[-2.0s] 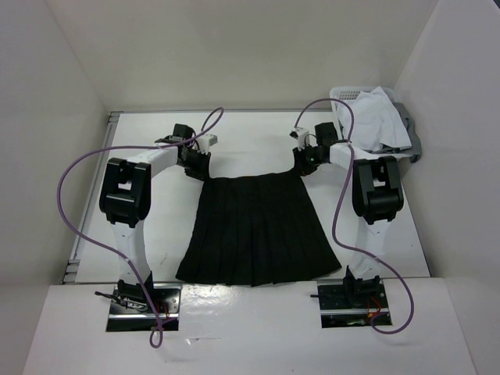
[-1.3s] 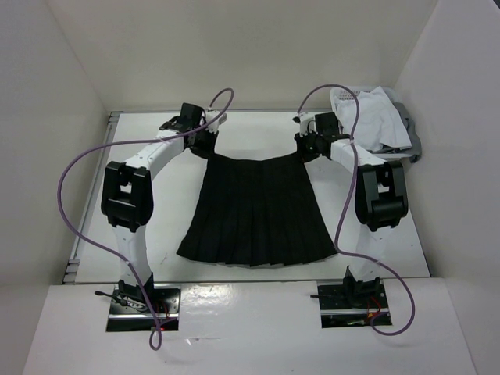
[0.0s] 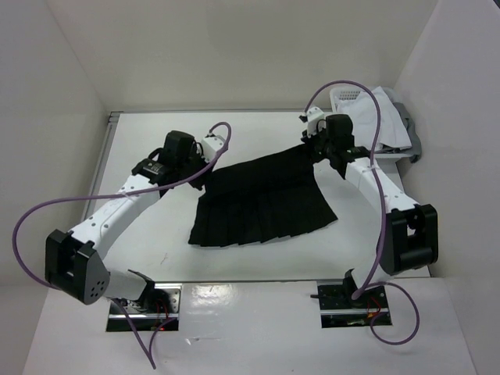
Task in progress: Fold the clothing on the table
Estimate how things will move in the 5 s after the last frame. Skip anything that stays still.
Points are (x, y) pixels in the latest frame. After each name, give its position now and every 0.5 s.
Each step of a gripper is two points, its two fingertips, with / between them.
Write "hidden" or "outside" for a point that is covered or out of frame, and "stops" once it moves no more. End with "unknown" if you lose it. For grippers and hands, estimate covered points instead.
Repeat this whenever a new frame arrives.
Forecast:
black pleated skirt: (262, 201) (264, 211) (262, 217) (271, 221) (277, 226) (279, 234) (279, 234) (279, 234) (279, 234) (279, 234) (275, 229)
robot's left gripper: (210, 177)/(211, 178) (211, 188)/(211, 188) (210, 191)/(210, 192) (202, 190)/(210, 201) (199, 190)/(207, 202) (198, 190)/(207, 202) (195, 184)/(210, 203) (194, 187)/(213, 203) (187, 184)/(208, 198) (145, 168)/(173, 175) (143, 169)/(171, 175)
robot's right gripper: (306, 150)/(306, 150) (309, 165)/(309, 165) (309, 175)/(309, 175) (313, 182)/(313, 182) (317, 197)/(317, 197) (315, 224)/(317, 216) (300, 231)/(305, 210) (279, 217)/(292, 198) (278, 224)/(294, 207) (276, 236)/(292, 221) (276, 229)/(294, 215)

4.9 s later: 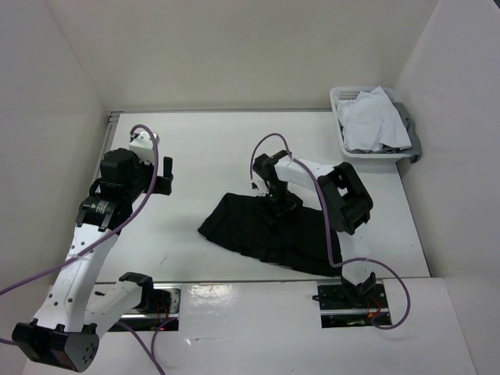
black pleated skirt: (277, 233) (264, 214) (255, 194) (251, 184) (251, 184) (251, 184) (251, 184) (251, 184) (252, 185) (250, 187) (246, 192)
robot's left gripper: (143, 169)/(171, 175) (142, 169)/(171, 175) (142, 170)/(171, 175) (146, 171)/(174, 177) (172, 172)/(191, 185) (188, 156)/(202, 169) (193, 162)/(203, 173) (199, 165)/(208, 175) (204, 167)/(211, 177) (207, 175)/(207, 176) (192, 197)/(193, 197)
robot's right gripper: (275, 233)/(294, 220) (266, 214)/(281, 196) (254, 194)/(264, 173) (246, 189)/(255, 166) (286, 184)/(304, 163) (300, 195)/(320, 176) (298, 197)/(317, 178) (298, 197)/(318, 178) (298, 197)/(317, 178) (298, 197)/(317, 178) (298, 193)/(318, 179)

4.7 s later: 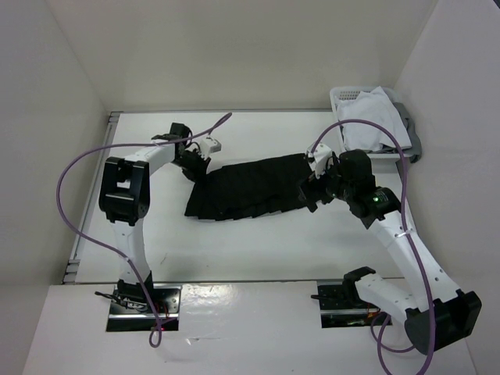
black pleated skirt: (249, 187) (243, 195) (241, 198) (241, 198) (241, 199) (241, 199) (244, 199) (238, 199) (231, 203) (229, 209) (225, 213)
robot's left gripper: (204, 182)/(205, 183) (189, 199)/(190, 200) (189, 205)/(190, 205) (190, 206)/(190, 206) (190, 206)/(191, 206) (191, 206)/(192, 207) (194, 206)/(194, 206) (199, 202)/(200, 203) stops
robot's right gripper: (300, 196)/(319, 178) (292, 185)/(312, 172) (294, 184)/(310, 177) (294, 187)/(310, 179) (293, 186)/(302, 181) (289, 190)/(294, 187) (293, 189)/(293, 189) (276, 168)/(276, 168) (252, 179)/(252, 179) (231, 198)/(231, 198) (214, 201)/(214, 201)

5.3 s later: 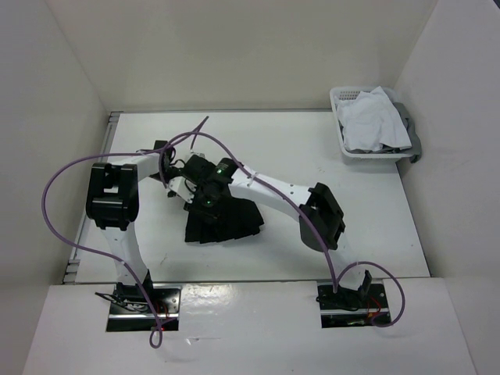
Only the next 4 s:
black pleated skirt: (221, 216) (219, 214) (216, 210) (216, 209) (216, 209) (213, 209) stops
robot's left gripper: (201, 202)/(201, 202) (199, 201)/(205, 203) (161, 190)/(176, 193) (166, 168)/(179, 179) (197, 202)/(201, 209) (198, 208)/(204, 212) (187, 190)/(195, 199) (130, 168)/(159, 175) (105, 183)/(139, 182)
robot's right gripper: (207, 223)/(209, 217) (196, 222)/(199, 209) (249, 196)/(257, 181) (275, 200)/(286, 185) (277, 199)/(289, 185) (276, 200)/(288, 186) (279, 199)/(291, 185) (342, 168)/(374, 162) (370, 170)/(404, 174)

